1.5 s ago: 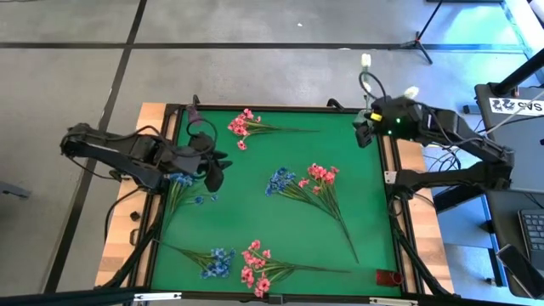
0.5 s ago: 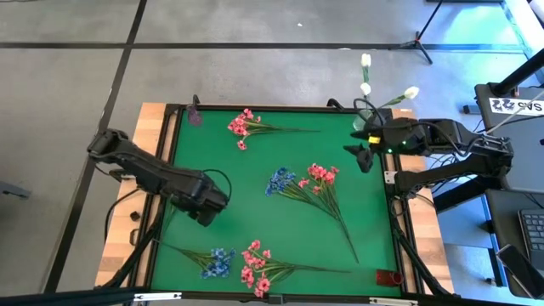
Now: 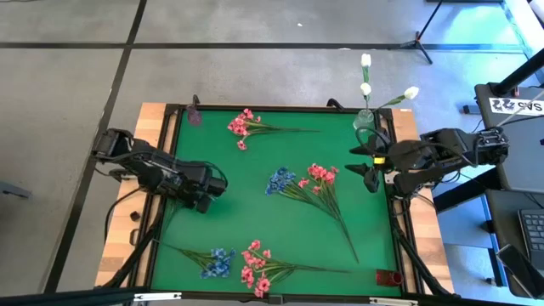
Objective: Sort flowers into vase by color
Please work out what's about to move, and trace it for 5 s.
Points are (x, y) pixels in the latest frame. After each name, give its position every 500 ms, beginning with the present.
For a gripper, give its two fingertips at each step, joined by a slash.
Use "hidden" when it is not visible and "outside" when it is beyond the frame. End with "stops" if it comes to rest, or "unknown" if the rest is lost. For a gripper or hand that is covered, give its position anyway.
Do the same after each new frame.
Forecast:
blue flower bunch: (183, 194) (204, 190) (226, 186) (233, 180) (241, 163) (218, 105) (197, 63) (194, 52) (186, 62) (180, 72) (179, 75)
robot's left gripper: (176, 204)/(183, 207) (185, 193)/(191, 197) (225, 186)/(228, 188) (224, 182)/(233, 185) (241, 178)/(243, 179) (221, 103)/(222, 103) (203, 63)/(204, 63) (194, 54)/(194, 54) (188, 68)/(188, 68) (178, 76)/(179, 76) (175, 75)/(175, 75)
robot's right gripper: (345, 166)/(350, 152) (344, 155)/(351, 142) (345, 149)/(353, 136) (344, 148)/(353, 135) (344, 145)/(353, 132) (341, 140)/(350, 125) (329, 125)/(341, 111) (326, 105)/(339, 92) (323, 97)/(335, 83) (319, 102)/(332, 88) (317, 104)/(329, 90)

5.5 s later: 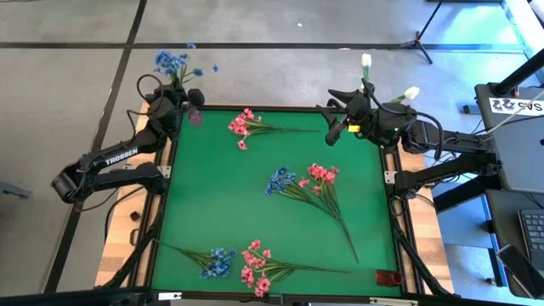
blue flower bunch: (179, 76) (180, 82) (183, 89) (183, 91) (183, 93) (183, 95) (183, 96) stops
robot's left gripper: (177, 78)/(178, 78) (176, 85)/(181, 85) (180, 93)/(184, 93) (178, 100)/(185, 99) (179, 102)/(186, 101) (178, 106)/(186, 106) (176, 110)/(184, 109) (173, 111)/(181, 110) (176, 118)/(184, 118) (175, 128)/(183, 129) (180, 133)/(187, 134)
robot's right gripper: (317, 105)/(329, 91) (317, 105)/(329, 91) (317, 104)/(329, 91) (316, 107)/(328, 95) (316, 112)/(327, 101) (316, 114)/(327, 103) stops

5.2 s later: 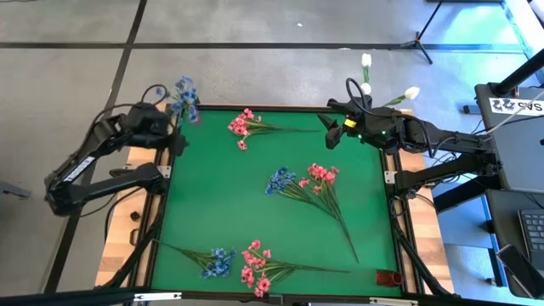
blue flower bunch: (207, 260) (207, 260) (207, 260) (207, 260) (207, 261) (207, 261) (207, 261) (221, 245) (238, 173) (228, 81) (206, 45)
robot's left gripper: (184, 143)/(190, 144) (190, 150)/(192, 154) (209, 177)/(208, 182) (205, 232)/(204, 237) (172, 251)/(171, 258) (184, 249)/(181, 262) (194, 252)/(191, 264) (206, 252)/(206, 253) (238, 180)/(238, 180) (235, 85)/(236, 86) (207, 46)/(208, 46)
robot's right gripper: (319, 114)/(330, 104) (318, 113)/(329, 103) (316, 115)/(327, 105) (314, 131)/(322, 118) (317, 196)/(322, 179) (319, 205)/(325, 189) (319, 205)/(325, 188) (319, 207)/(324, 190) (319, 209)/(324, 191) (315, 177)/(323, 161) (302, 137)/(311, 123)

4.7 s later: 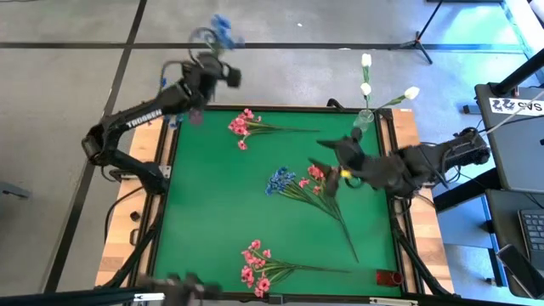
blue flower bunch: (218, 48) (199, 43) (188, 48) (187, 58) (188, 64) (191, 66) (192, 69) (192, 72) (195, 75) (198, 79) (199, 82)
robot's left gripper: (218, 59)/(219, 60) (200, 51)/(201, 51) (190, 57)/(191, 57) (190, 67)/(190, 67) (190, 73)/(191, 73) (192, 76)/(195, 76) (191, 74)/(194, 74) (195, 83)/(197, 83) (198, 85)/(200, 85) (200, 90)/(205, 90) (200, 88)/(205, 89)
robot's right gripper: (309, 158)/(317, 142) (301, 130)/(309, 116) (302, 124)/(310, 110) (303, 123)/(311, 109) (303, 123)/(311, 110) (303, 124)/(311, 110) (303, 124)/(311, 110) (305, 120)/(313, 106) (306, 116)/(313, 102) stops

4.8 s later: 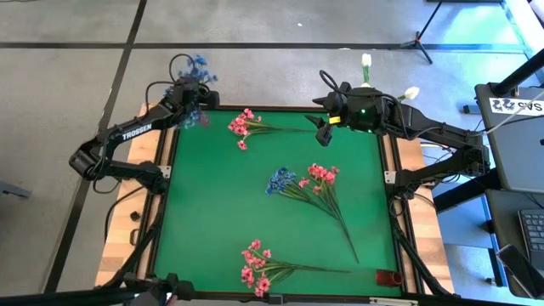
blue flower bunch: (198, 82) (200, 83) (201, 84) (202, 85) (201, 86) (200, 88) (197, 89) (196, 90) stops
robot's left gripper: (200, 87)/(205, 88) (200, 89)/(205, 90) (199, 92)/(205, 94) (207, 93)/(214, 95) (204, 96)/(212, 98) (200, 102)/(208, 104) (195, 103)/(203, 105) (193, 98)/(201, 101) (189, 90)/(197, 93) (188, 76)/(197, 79) (211, 82)/(218, 87)
robot's right gripper: (306, 116)/(314, 102) (306, 116)/(314, 102) (306, 116)/(314, 102) (306, 117)/(313, 103) (306, 117)/(313, 103) (307, 118)/(314, 104) (307, 118)/(315, 104) (309, 120)/(316, 107) (309, 121)/(317, 107) (309, 121)/(317, 107) (305, 140)/(311, 126)

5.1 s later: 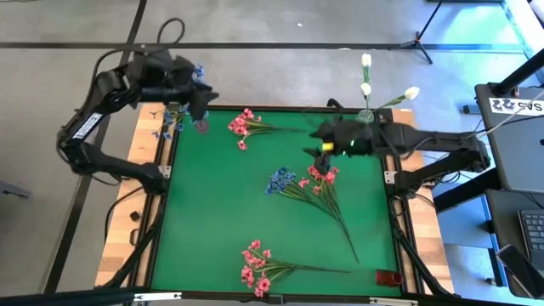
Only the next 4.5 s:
blue flower bunch: (293, 190) (293, 190) (293, 190) (292, 188) (269, 174) (241, 128) (233, 89) (235, 76) (244, 66) (254, 59)
robot's left gripper: (213, 89)/(219, 95) (206, 136)/(210, 142) (212, 180)/(216, 187) (210, 196)/(215, 202) (213, 188)/(219, 194) (216, 183)/(221, 190) (215, 164)/(220, 170) (216, 148)/(223, 153) (209, 139)/(216, 143) (207, 139)/(215, 141)
robot's right gripper: (304, 149)/(310, 136) (298, 190)/(304, 178) (288, 198)/(297, 183) (288, 190)/(293, 183) (266, 181)/(266, 180) (239, 120)/(240, 119) (226, 86)/(226, 86) (227, 83)/(227, 83) (241, 62)/(242, 62) (259, 61)/(259, 60)

